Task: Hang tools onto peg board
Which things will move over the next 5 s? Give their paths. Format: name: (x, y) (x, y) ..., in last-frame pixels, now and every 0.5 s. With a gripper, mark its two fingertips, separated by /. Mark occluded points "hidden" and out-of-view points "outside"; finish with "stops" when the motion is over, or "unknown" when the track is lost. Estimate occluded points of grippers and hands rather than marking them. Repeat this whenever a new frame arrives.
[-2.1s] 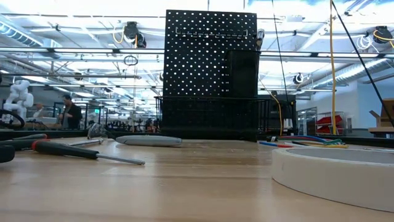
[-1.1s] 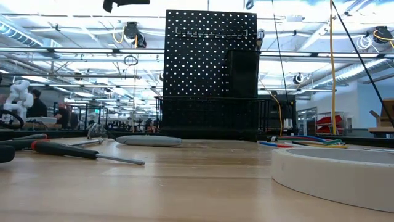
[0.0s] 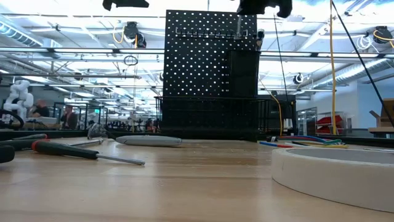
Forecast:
small silver wrench: (239, 17) (234, 27) (233, 35) hidden hidden hidden hidden hidden hidden hidden hidden
robot's left gripper: (150, 6)/outside (150, 8)/(155, 1) (150, 9)/(154, 3) (150, 9)/(154, 2) (150, 8)/(155, 1) (164, 7)/outside (193, 21)/(190, 9) (240, 25)/(247, 6) (280, 20)/outside (298, 42)/(320, 14) (324, 27)/outside
robot's right gripper: (238, 13)/(239, 13) (232, 22)/(232, 22) (229, 29)/(232, 29) (225, 29)/(237, 29) outside outside/(214, 7) (337, 23)/(337, 38) outside outside outside outside

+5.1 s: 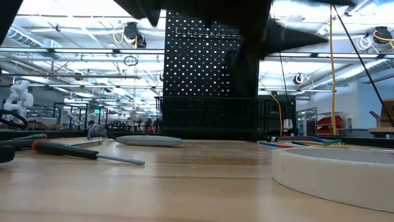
robot's left gripper: (329, 39)/(357, 3) (313, 60)/(337, 34) (252, 52)/(269, 36) (148, 82)/(158, 74) (122, 92)/(131, 89) (151, 67)/(156, 52) (151, 80)/(155, 66) (150, 80)/(154, 65) (149, 79)/(153, 64) (161, 62)/(163, 44) (199, 45)/(201, 29)
robot's right gripper: outside outside outside (328, 79)/(328, 79) (276, 60)/(274, 64) (360, 88)/(351, 98) (377, 150)/(377, 150) (375, 152)/(375, 152) (344, 156)/(344, 156) (249, 106)/(249, 106) (315, 113)/(315, 113)

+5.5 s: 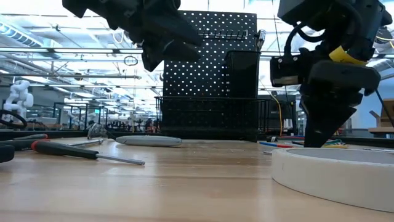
large silver wrench: (306, 156) (266, 160) (256, 162) (256, 162) (255, 161) (256, 160) (256, 159) (255, 156) (254, 152) stops
robot's left gripper: (198, 56)/(200, 41) (198, 62)/(196, 51) (218, 97)/(213, 82) (235, 143)/(238, 144) (223, 162)/(226, 169) (217, 161)/(221, 168) (226, 127)/(230, 128) (230, 113)/(234, 111) (228, 121)/(223, 121) (237, 123)/(231, 123) (233, 148)/(227, 151)
robot's right gripper: (306, 156)/(306, 156) (268, 132)/(268, 132) (294, 95)/(294, 95) (319, 101)/(319, 101) (336, 104)/(336, 104) (306, 113)/(306, 113) (306, 135)/(306, 135) (308, 169)/(308, 169) (310, 172)/(310, 172) (309, 172)/(309, 172) (307, 171)/(307, 171)

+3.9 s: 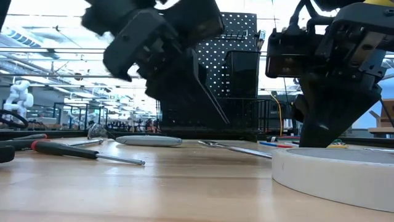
large silver wrench: (254, 152) (253, 152) (253, 152) (251, 153) (252, 149) (262, 129) (277, 99) (288, 77) (287, 73) (283, 59) (283, 17)
robot's left gripper: (225, 124)/(220, 125) (240, 111)/(234, 110) (234, 142)/(228, 145) (226, 157)/(222, 159) (228, 155)/(227, 156) (237, 128)/(237, 128) (255, 99)/(255, 99) (272, 73)/(272, 73) (259, 77)/(261, 73) (219, 12)/(221, 1) outside
robot's right gripper: (309, 172)/(309, 172) (309, 172)/(309, 172) (307, 171)/(307, 171) (305, 170)/(305, 170) (301, 168)/(300, 168) (285, 104)/(285, 104) (287, 71)/(282, 86) (287, 84)/(285, 93) (287, 90)/(287, 90) (266, 60)/(266, 61) outside

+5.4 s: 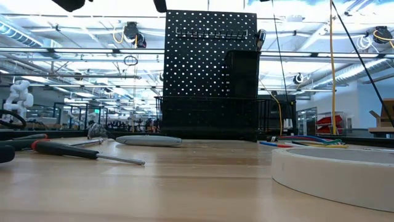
large silver wrench: hidden hidden hidden hidden hidden hidden (229, 2) (229, 3) (229, 6) (228, 9) (246, 14)
robot's left gripper: outside outside outside outside outside outside outside outside outside (218, 9)/outside (196, 21)/(198, 11)
robot's right gripper: outside outside outside outside outside outside outside outside/(216, 10) (214, 5)/(214, 6) (220, 5)/(220, 5) (244, 12)/(244, 12)

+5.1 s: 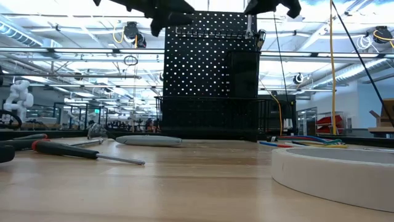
large silver wrench: (250, 15) (238, 30) (235, 41) hidden hidden hidden hidden hidden hidden hidden hidden
robot's left gripper: (192, 21)/(193, 11) (174, 27)/(174, 19) (170, 30)/(169, 23) (171, 30)/(170, 23) (176, 23)/(176, 16) (175, 29)/(176, 23) (174, 29)/(176, 23) (183, 39)/(185, 33) (188, 43)/(190, 37) (189, 41)/(191, 35) (204, 17)/(203, 5)
robot's right gripper: (246, 13)/(246, 13) (235, 25)/(236, 25) (232, 35)/(234, 35) (225, 32)/(235, 34) outside (272, 47)/(277, 59) outside outside outside (370, 128)/(372, 128) (275, 53)/(276, 55)

